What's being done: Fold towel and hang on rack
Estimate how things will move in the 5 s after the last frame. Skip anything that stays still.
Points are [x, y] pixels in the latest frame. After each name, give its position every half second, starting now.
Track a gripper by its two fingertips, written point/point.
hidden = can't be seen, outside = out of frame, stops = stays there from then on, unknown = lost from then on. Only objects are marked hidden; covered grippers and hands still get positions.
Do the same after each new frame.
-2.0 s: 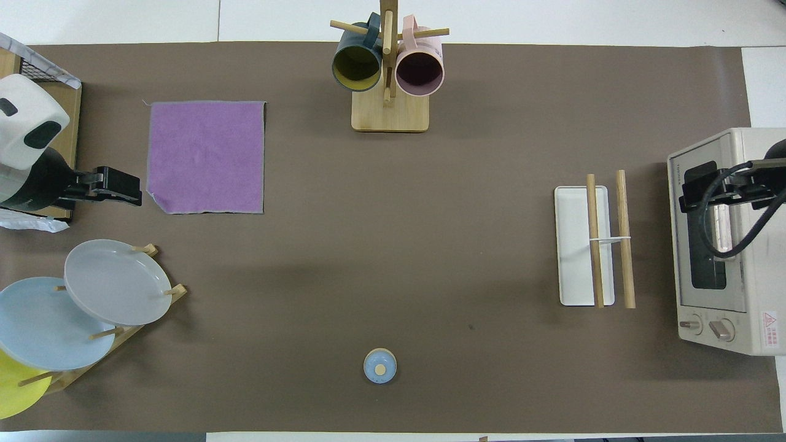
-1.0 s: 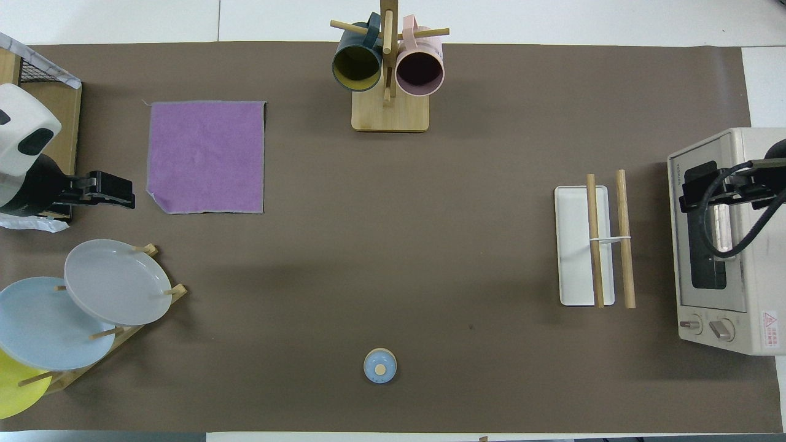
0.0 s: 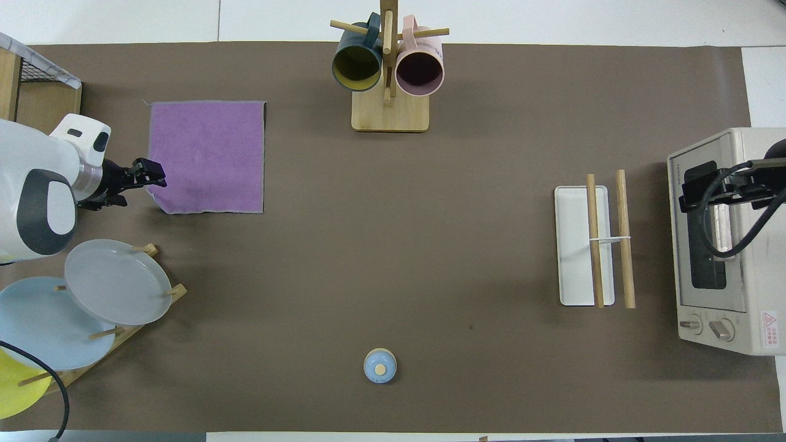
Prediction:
purple and grey towel: [206, 157] [206, 157] [206, 157] [206, 157] [206, 157] [216, 159] [241, 165] [259, 175] stops
robot's left gripper: [161, 182]/[124, 200] [164, 184]/[138, 198] [162, 188]/[143, 199] [155, 195]/[154, 196] [156, 194]/[155, 195] [155, 178]/[154, 178] [250, 189]/[250, 189] [278, 219]/[277, 219] [282, 213]/[248, 213] [247, 195]/[208, 204] [249, 192]/[215, 204]

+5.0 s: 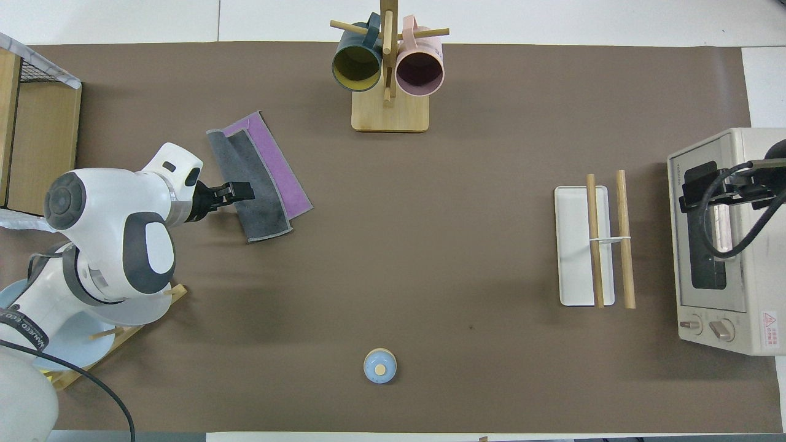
purple and grey towel: [259, 177] [259, 177] [259, 177] [259, 177] [253, 175] [242, 171] [238, 183] [228, 165] [251, 155] [272, 157] [279, 159]
robot's left gripper: [249, 192]/[215, 204] [252, 191]/[223, 202] [249, 192]/[230, 200] [250, 195]/[242, 199] [249, 197]/[247, 198] [231, 179]/[229, 181] [220, 169]/[218, 172] [214, 146]/[214, 151] [240, 131]/[241, 136] [269, 132]/[272, 136] [274, 133]/[276, 137]
robot's right gripper: [754, 201]/[686, 204] [753, 201]/[686, 203] [700, 189]/[638, 195] [602, 197]/[555, 173] [527, 204]/[491, 158] [480, 208]/[447, 158] [456, 211]/[425, 159] [439, 210]/[410, 157] [387, 205]/[372, 143] [340, 196]/[327, 137] [345, 161]/[333, 100]

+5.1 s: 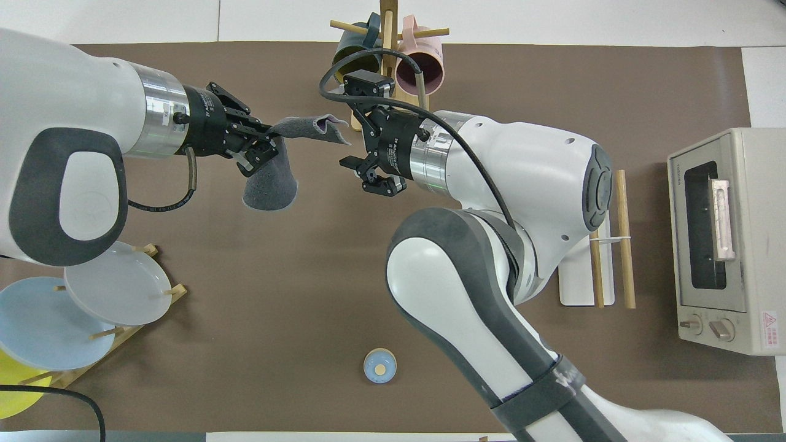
purple and grey towel: [281, 160] [281, 160] [280, 158] [297, 163] [401, 189] [485, 211] [546, 229] [584, 241] [607, 245] [615, 247] [615, 249]
robot's left gripper: [274, 133]/[276, 137] [274, 133]/[276, 137] [274, 133]/[276, 137] [275, 133]/[278, 138] [275, 123]/[299, 168] [242, 122]/[252, 181] [167, 120]/[153, 175] [134, 144]/[87, 177] [120, 187]/[60, 198] [123, 185]/[62, 193] [119, 181]/[57, 188]
robot's right gripper: [345, 157]/[333, 96] [330, 136]/[318, 77] [311, 122]/[306, 100] [311, 140]/[310, 139] [385, 161]/[384, 160] [487, 185]/[486, 184] [558, 217]/[557, 217] [614, 235]/[613, 235] [660, 239]/[659, 239] [671, 247]/[670, 247] [671, 251]/[670, 251]

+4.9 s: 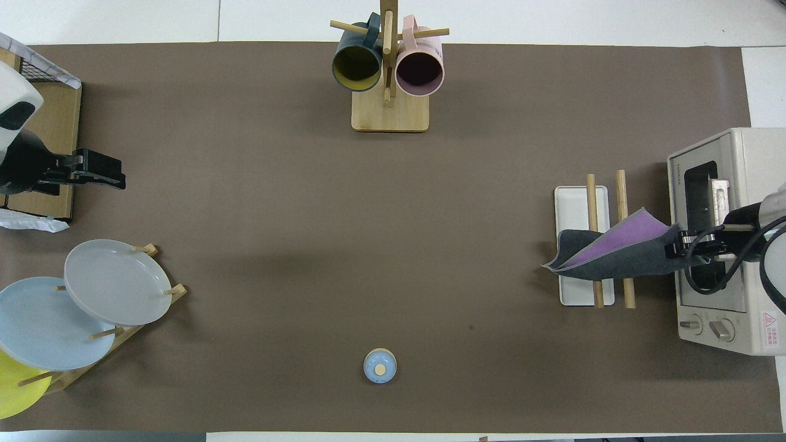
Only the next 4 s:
purple and grey towel: [614, 248] [620, 250] [618, 252] [599, 254] stops
robot's right gripper: [669, 251]/[669, 251] [680, 253]/[679, 253] [694, 252]/[672, 253] [725, 235]/[675, 240] [707, 209]/[648, 221] [721, 206]/[660, 218] [735, 189]/[670, 200] [732, 199]/[667, 208] [751, 198]/[685, 205]

